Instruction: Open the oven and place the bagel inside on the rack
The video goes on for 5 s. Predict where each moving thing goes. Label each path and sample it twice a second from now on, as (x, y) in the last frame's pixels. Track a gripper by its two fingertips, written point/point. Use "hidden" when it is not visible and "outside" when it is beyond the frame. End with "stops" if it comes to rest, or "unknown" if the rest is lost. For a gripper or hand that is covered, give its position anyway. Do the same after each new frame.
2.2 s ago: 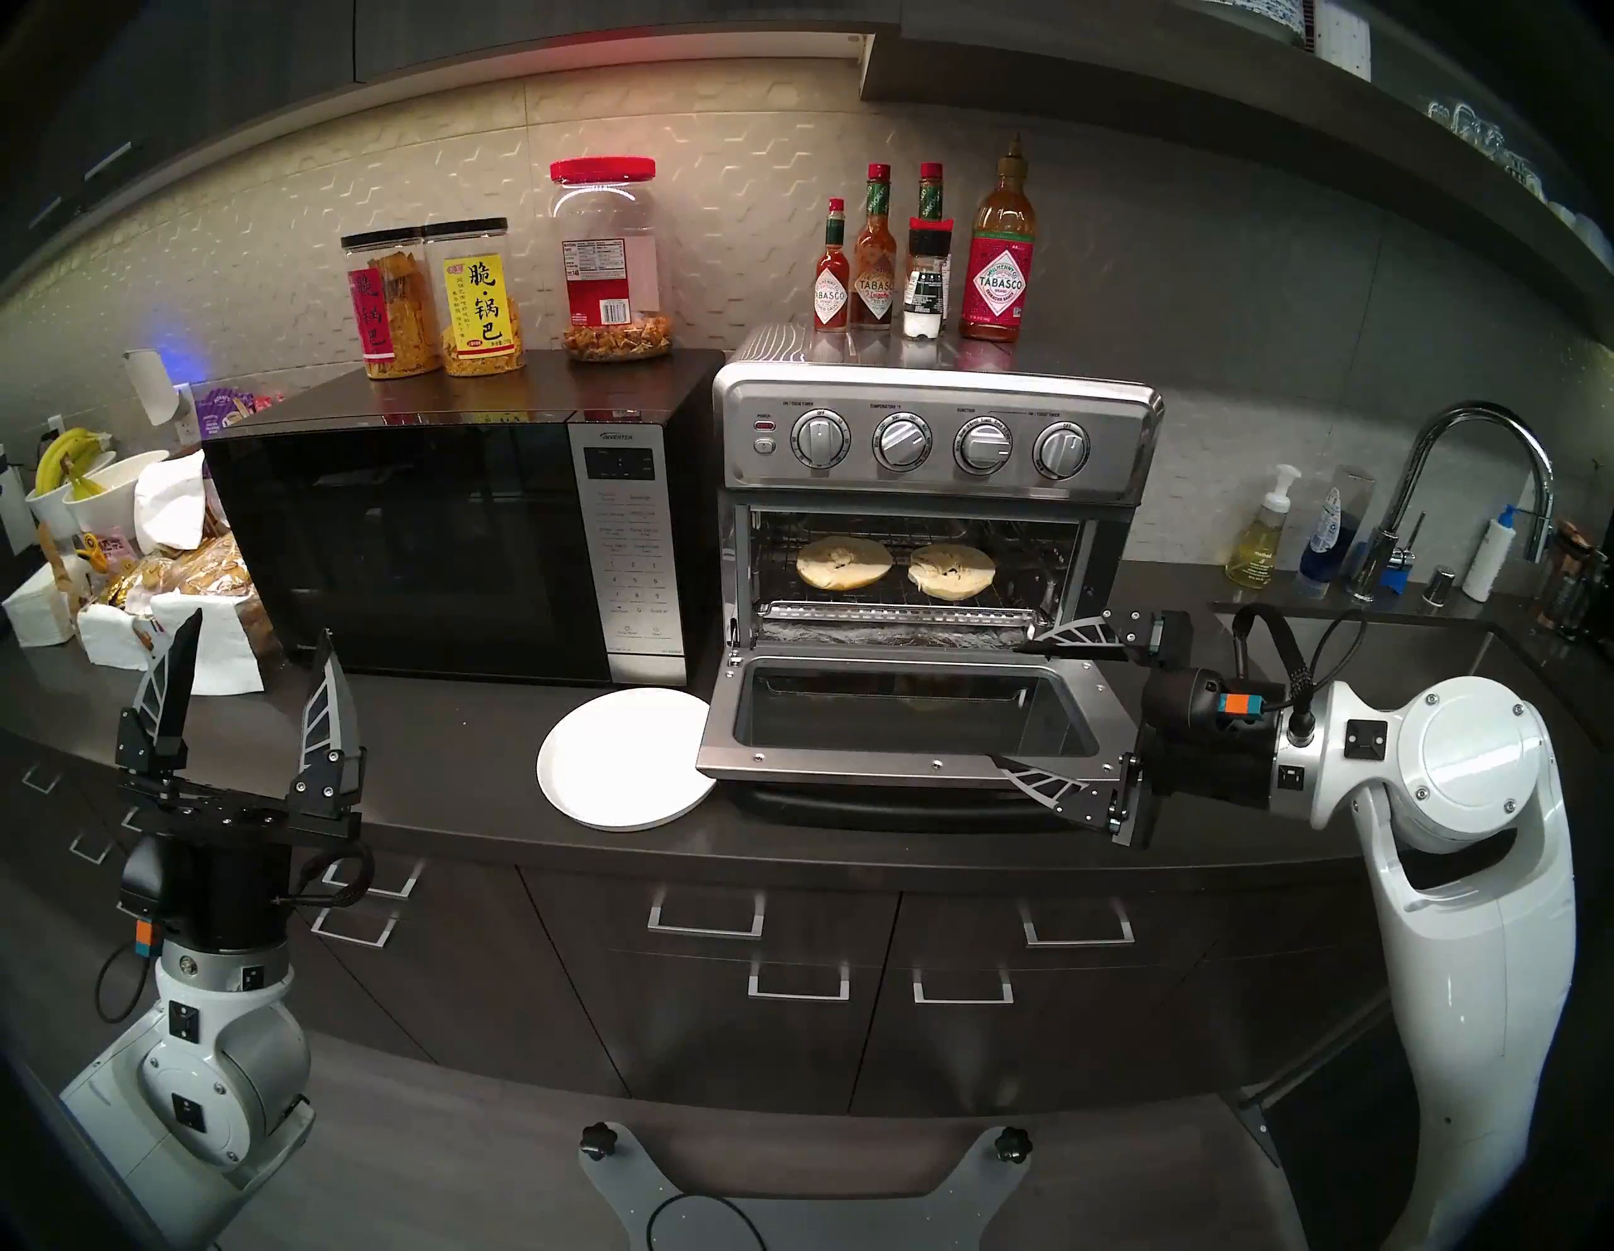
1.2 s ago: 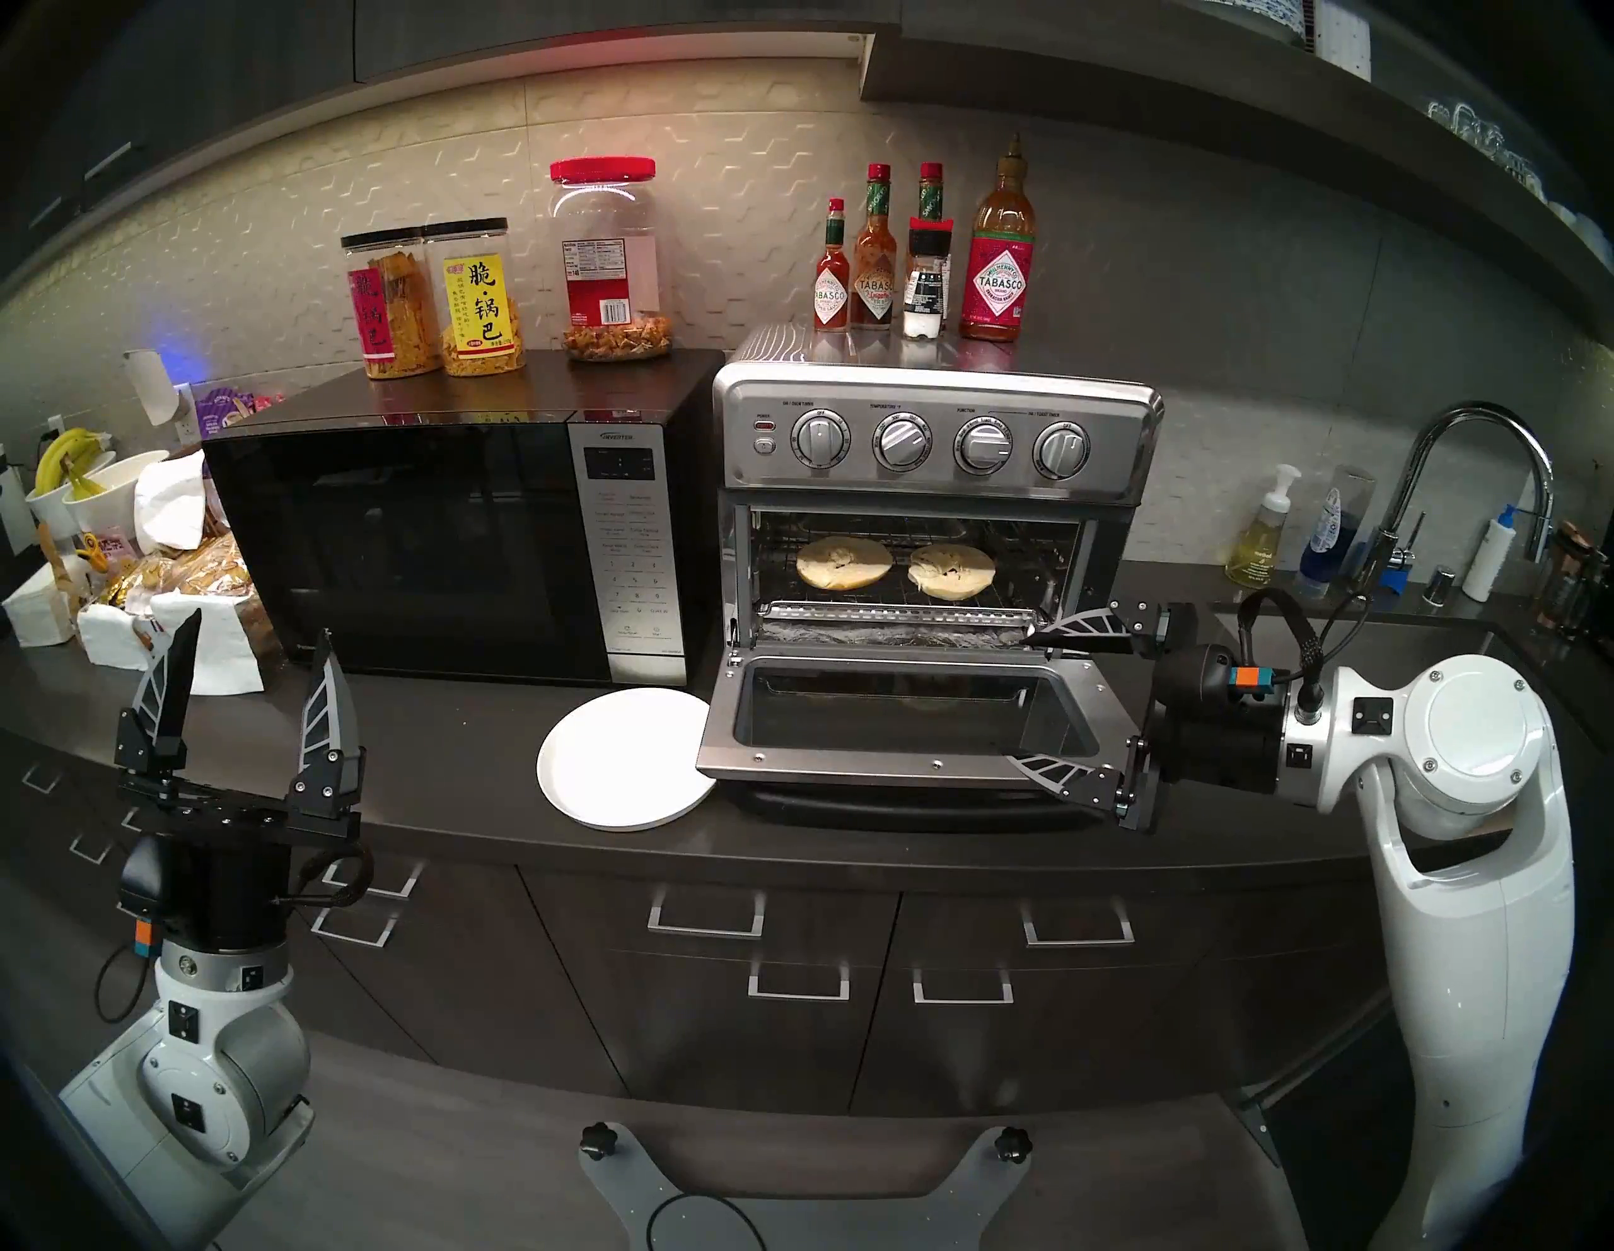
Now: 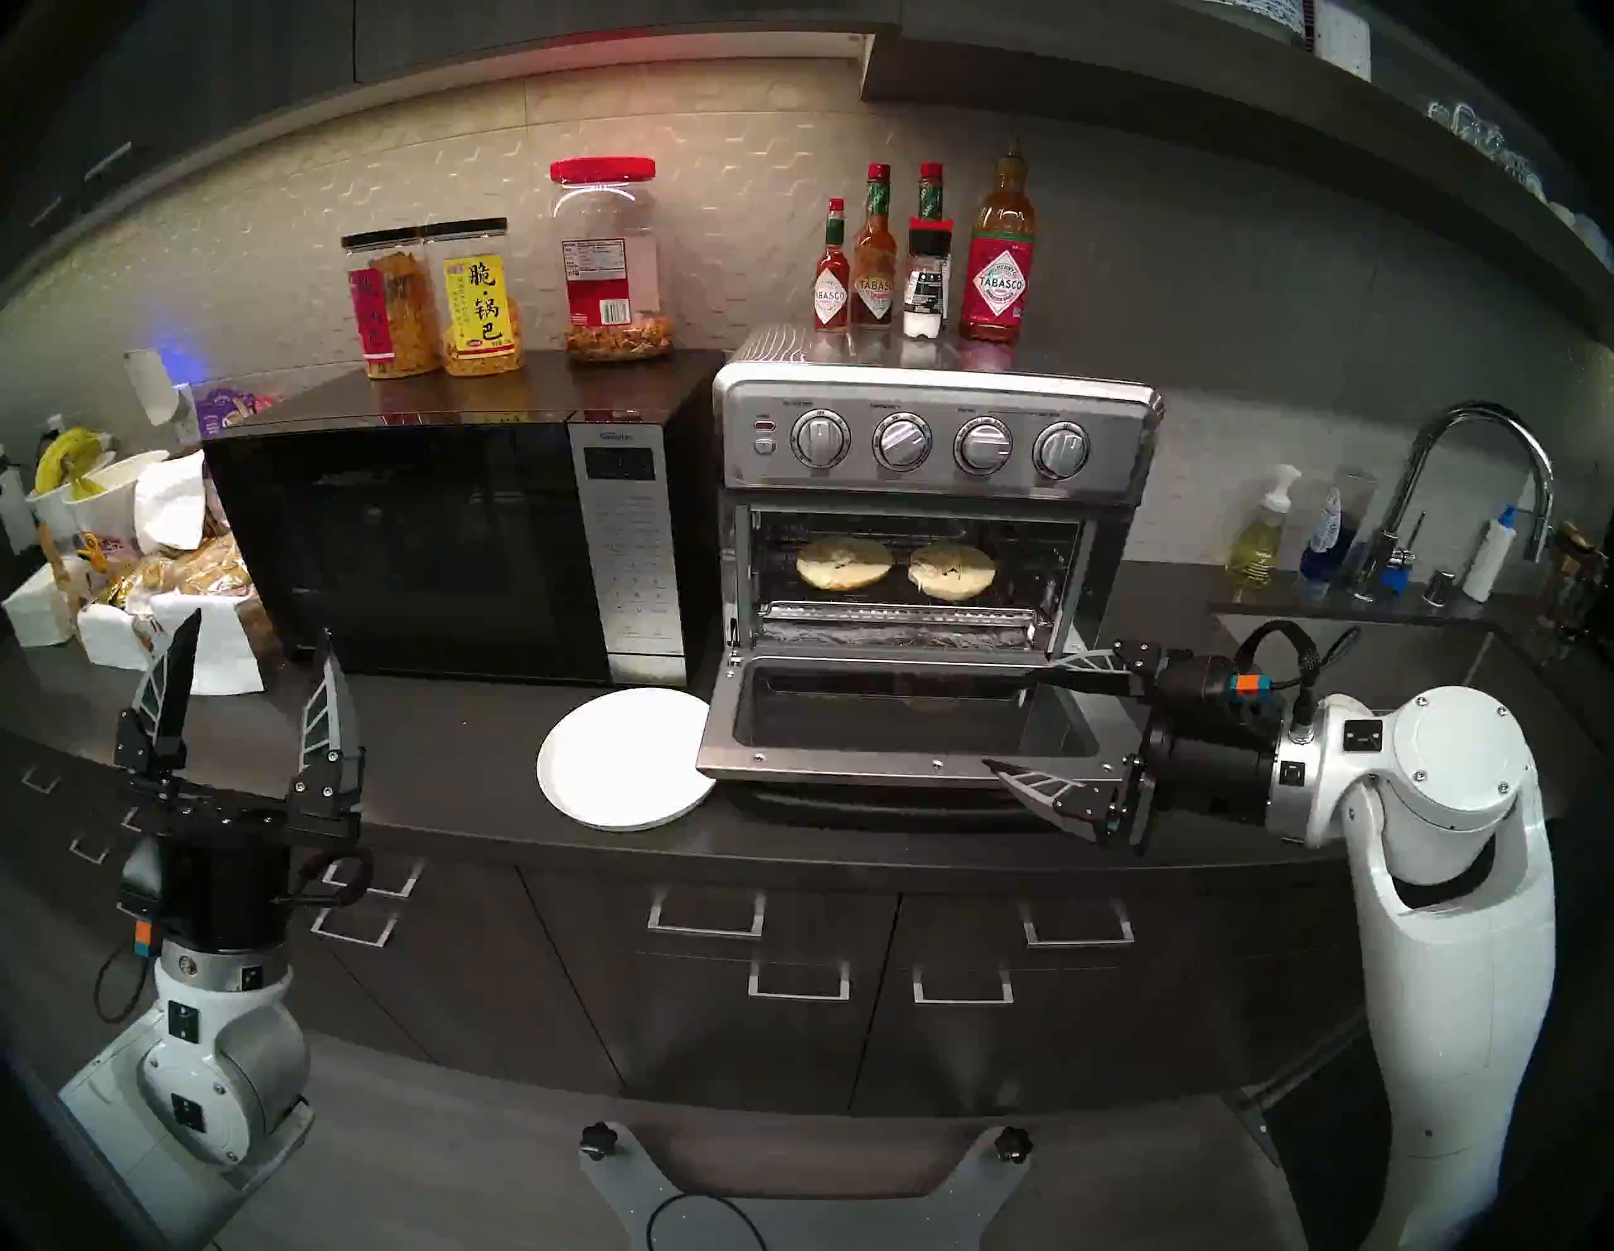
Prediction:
robot's right gripper: (1030, 682)/(994, 767) (1017, 693)/(991, 783) (1015, 691)/(993, 784) (1016, 684)/(995, 775) (1009, 687)/(992, 780) (1012, 682)/(997, 777) (1025, 686)/(996, 768) (1038, 681)/(998, 744) (1033, 698)/(993, 756) (1037, 700)/(992, 755) (980, 671)/(919, 733)

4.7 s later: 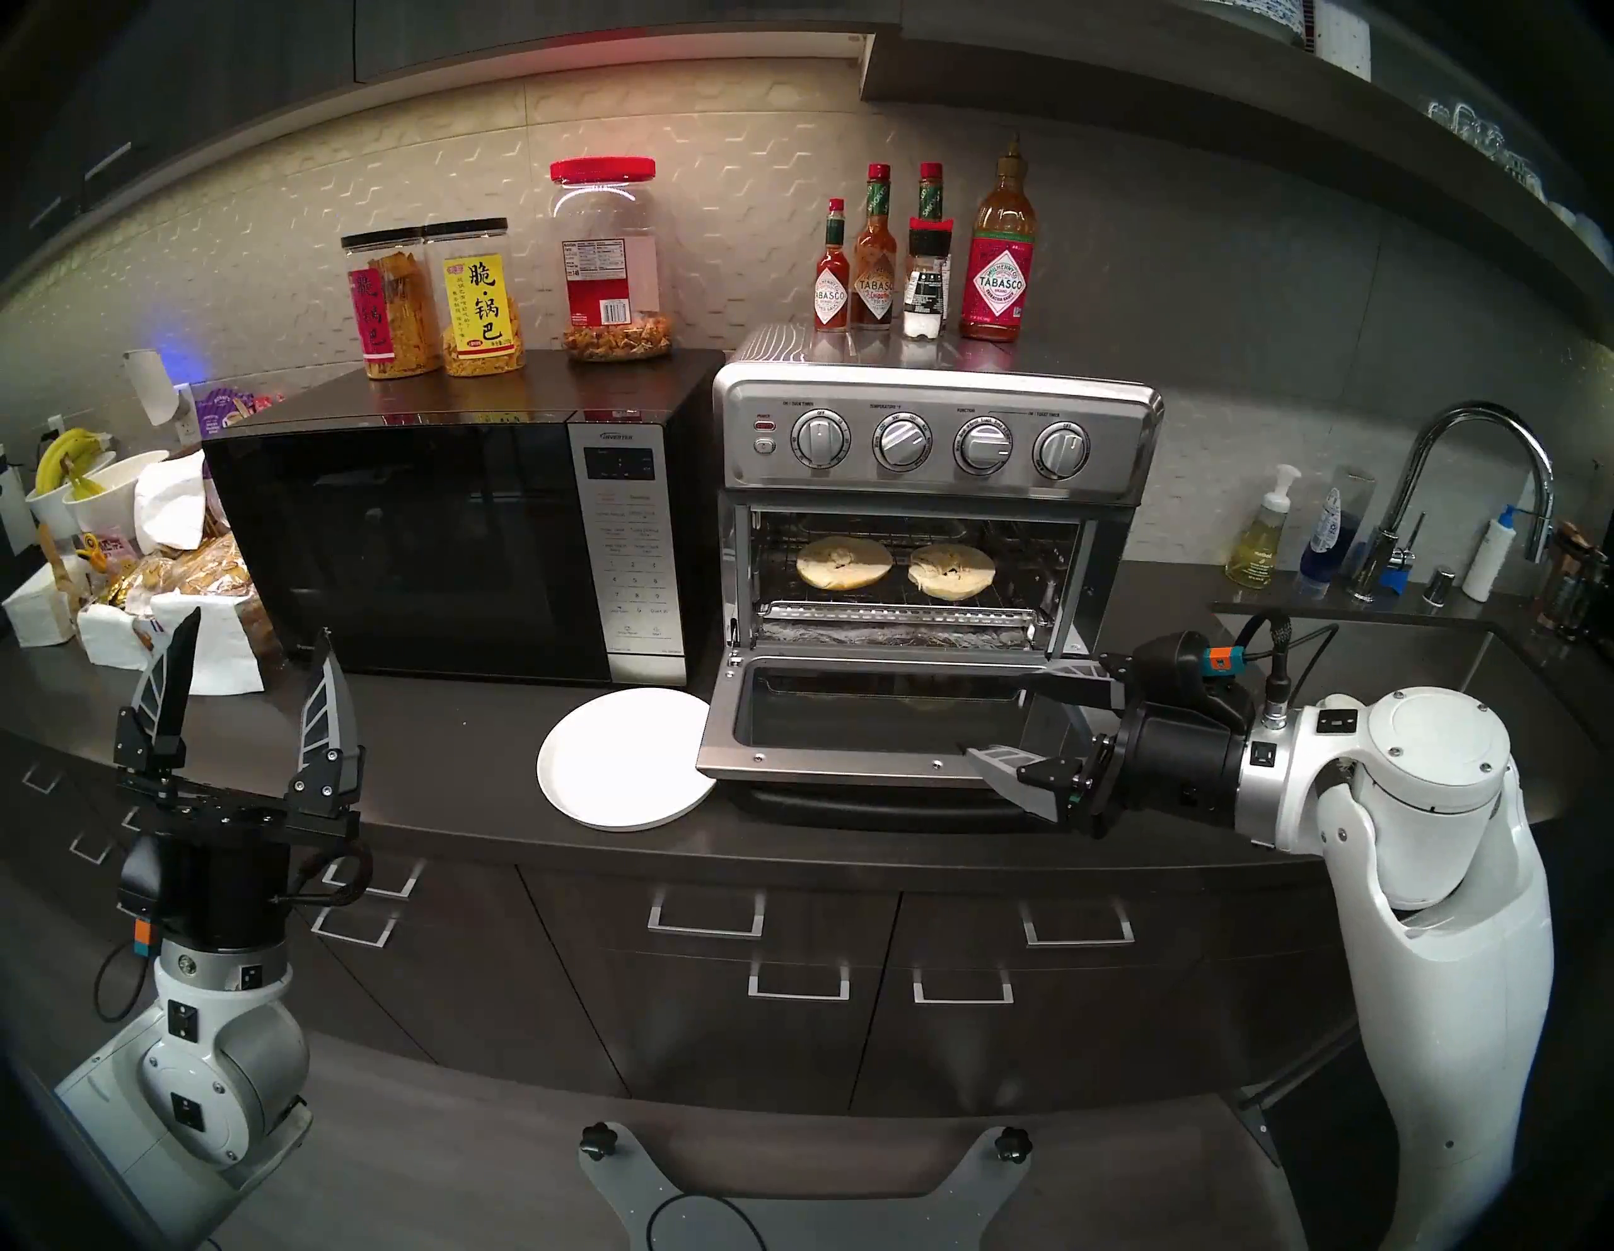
robot's right gripper: (1010, 681)/(958, 744) (966, 676)/(902, 734) (984, 654)/(919, 704) (1047, 510)/(974, 556) (994, 650)/(935, 693) (974, 719)/(916, 772) (966, 701)/(907, 758) (984, 671)/(924, 726) (976, 695)/(918, 751) (1016, 731)/(960, 792) (1095, 774)/(1040, 828)

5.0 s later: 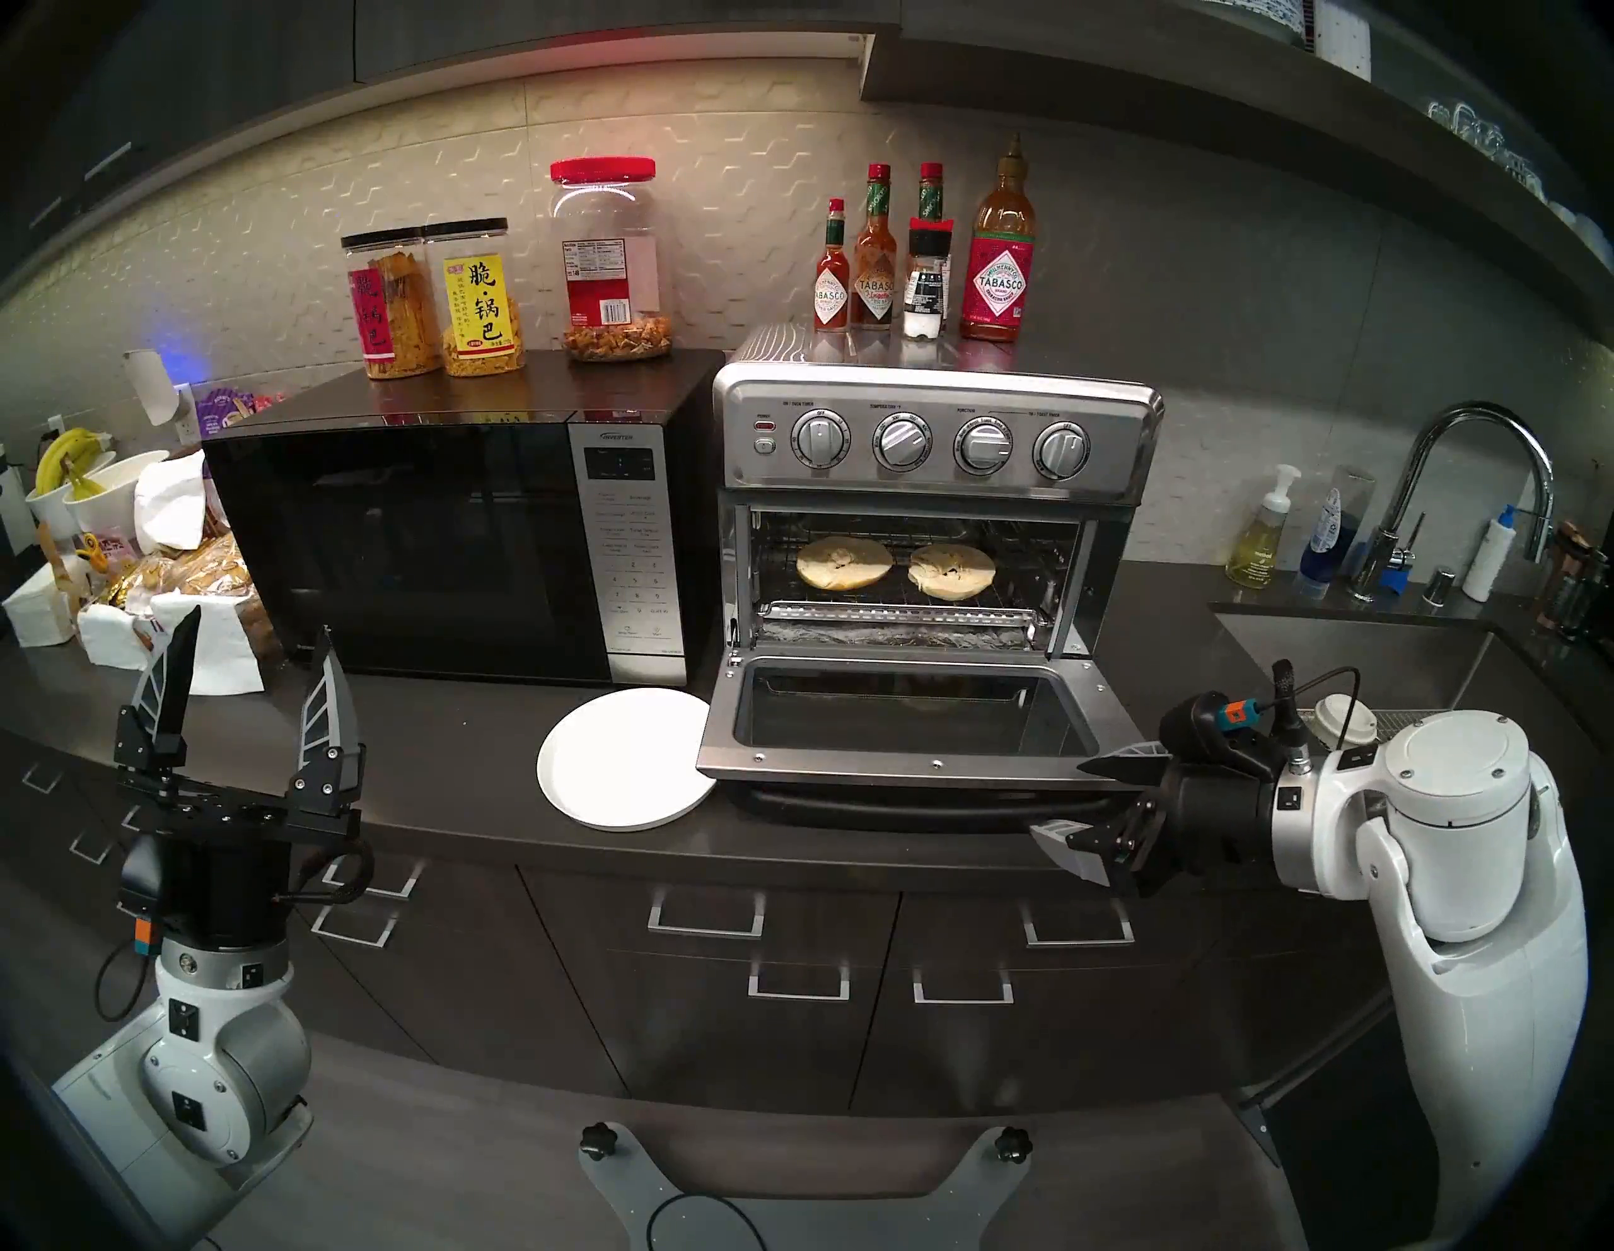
robot's right gripper: (1095, 774)/(1040, 828) (1140, 815)/(1085, 866) (1103, 904)/(1061, 974) (1055, 896)/(1010, 969) (1040, 879)/(996, 945) (997, 903)/(996, 906) (969, 869)/(967, 871) (961, 856)/(959, 858) (959, 835)/(957, 837) (954, 828)/(952, 829) (956, 814)/(954, 815)

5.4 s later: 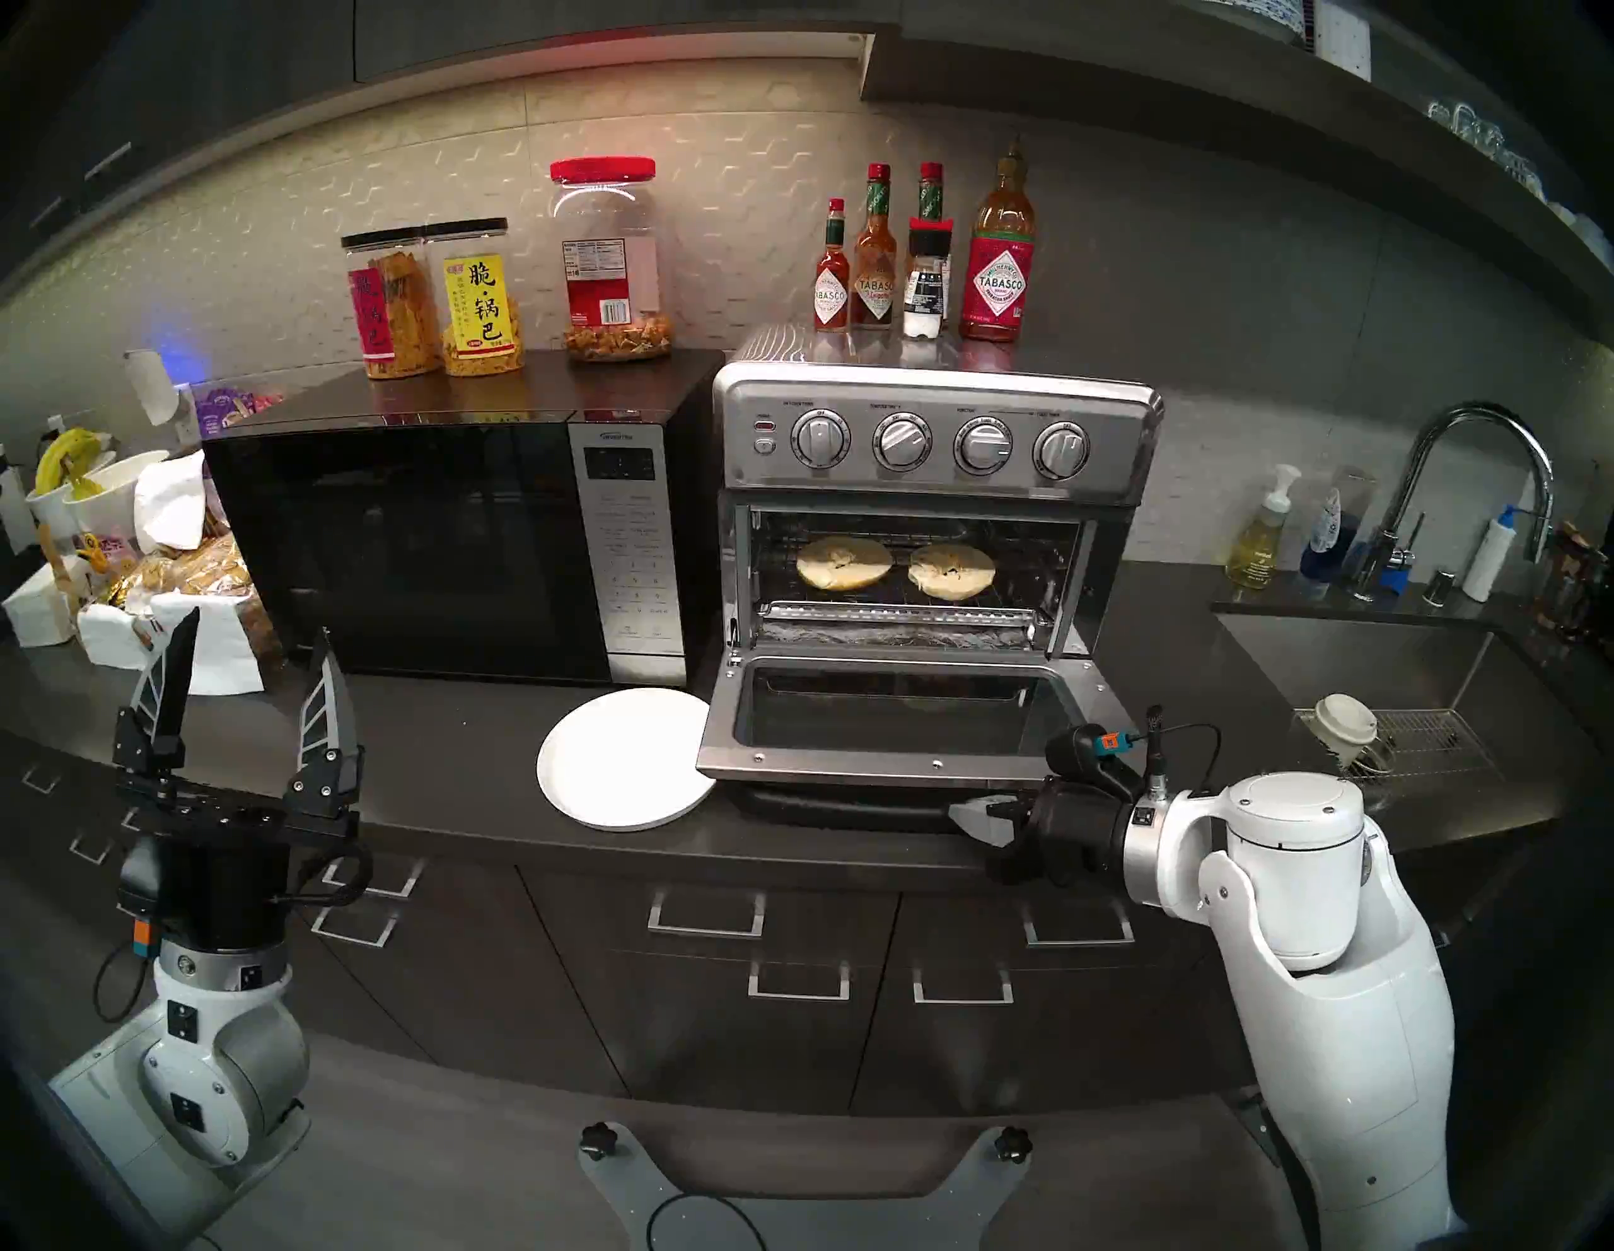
toaster oven door: (920, 724) (920, 726) (920, 726) (920, 712) (919, 694) (917, 671) (915, 640) (913, 613) (913, 602) (913, 591) (913, 583)
robot's right gripper: (948, 809)/(946, 810) (934, 808)/(932, 809) (930, 806)/(928, 807) (928, 797)/(926, 798) (930, 769)/(928, 770) (935, 693)/(933, 693) (935, 633)/(932, 633) (930, 579)/(928, 580) (926, 535)/(924, 535) (921, 509)/(919, 509) (951, 463)/(949, 463)

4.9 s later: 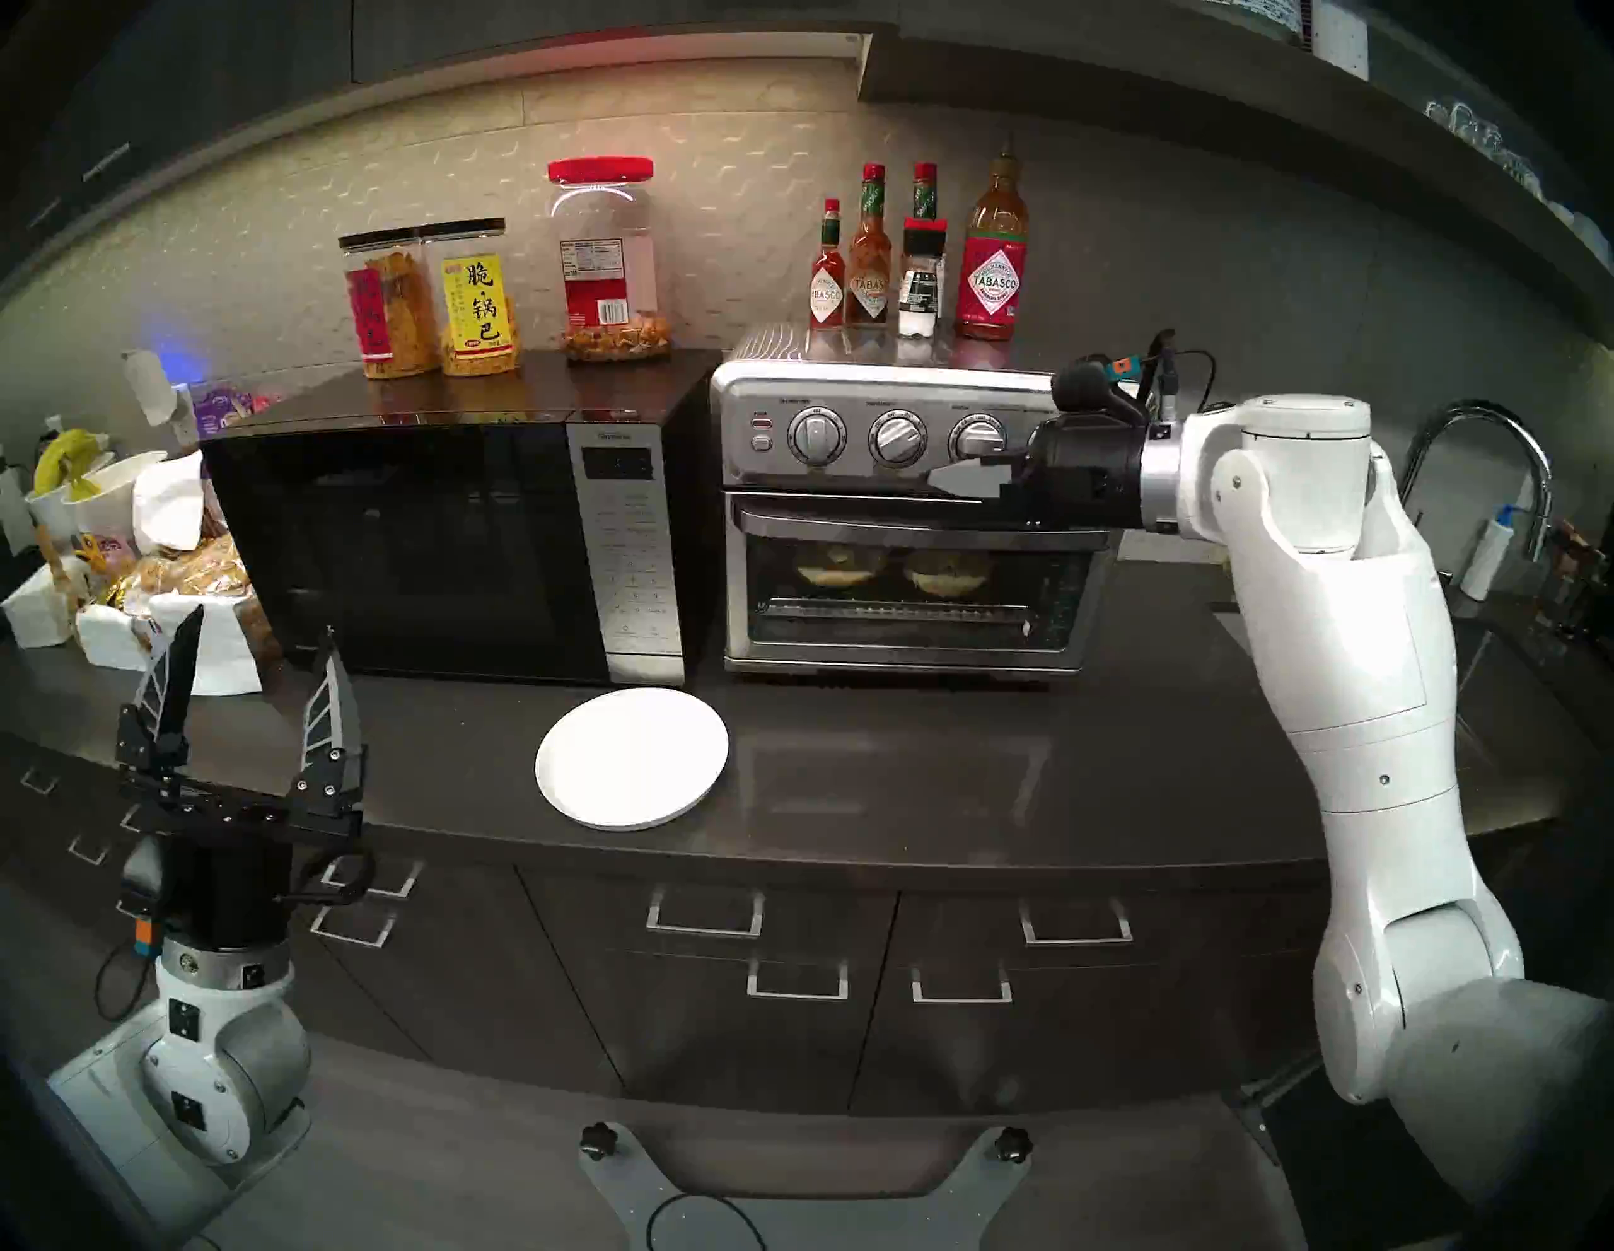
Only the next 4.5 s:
robot's right gripper: (937, 471)/(936, 472) (1009, 494)/(1008, 494) (1072, 519)/(1071, 519) (1140, 559)/(1139, 559) (1195, 616)/(1194, 616) (1199, 644)/(1198, 643) (1211, 620)/(1210, 619) (1213, 634)/(1211, 633) (1209, 653)/(1207, 653) (1208, 665)/(1207, 664)

